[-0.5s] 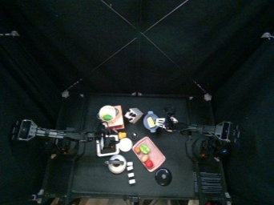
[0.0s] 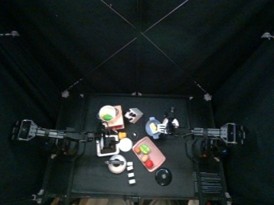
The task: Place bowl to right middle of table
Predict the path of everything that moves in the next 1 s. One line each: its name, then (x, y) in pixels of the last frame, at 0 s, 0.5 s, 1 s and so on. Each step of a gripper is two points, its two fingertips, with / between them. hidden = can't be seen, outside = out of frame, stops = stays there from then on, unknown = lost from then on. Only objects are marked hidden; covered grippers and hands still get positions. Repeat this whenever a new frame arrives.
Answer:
blue bowl: (154, 128) (164, 139) (169, 140)
yellow food piece: (154, 128) (164, 139) (168, 140)
robot's right gripper: (160, 129)/(161, 130) (171, 139)/(172, 139) (174, 139)/(176, 139)

